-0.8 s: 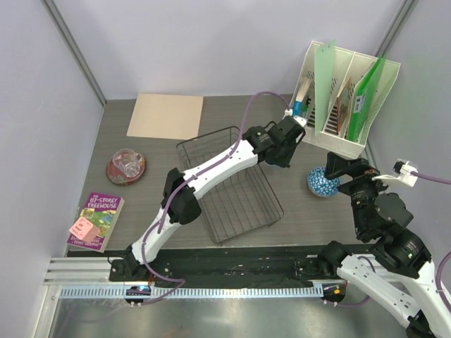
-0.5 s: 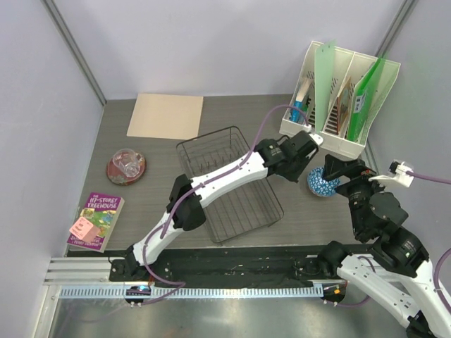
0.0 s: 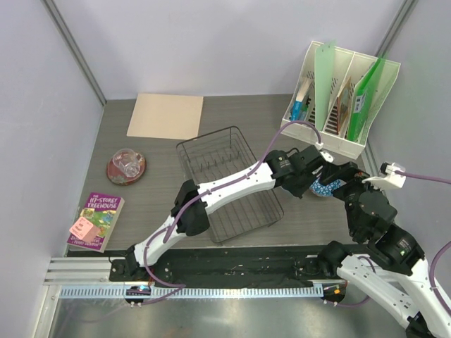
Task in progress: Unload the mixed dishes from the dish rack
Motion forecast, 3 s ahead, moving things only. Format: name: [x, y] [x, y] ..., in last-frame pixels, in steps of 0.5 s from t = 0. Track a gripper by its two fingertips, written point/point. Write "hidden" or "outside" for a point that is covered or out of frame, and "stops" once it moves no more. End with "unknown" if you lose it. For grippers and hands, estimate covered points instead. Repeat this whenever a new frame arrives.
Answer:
light blue cup: [292, 186] [290, 205] stops
robot's left gripper: [300, 194]/[300, 195] [297, 214]/[297, 215] [289, 212]/[299, 224] [288, 199]/[305, 219] [291, 182]/[310, 203] [207, 133]/[236, 139] unknown
robot's right gripper: [324, 161]/[347, 173] [334, 156]/[356, 170] [340, 153]/[361, 168] [340, 153]/[361, 168] [341, 153]/[362, 168] [337, 150]/[362, 164] unknown

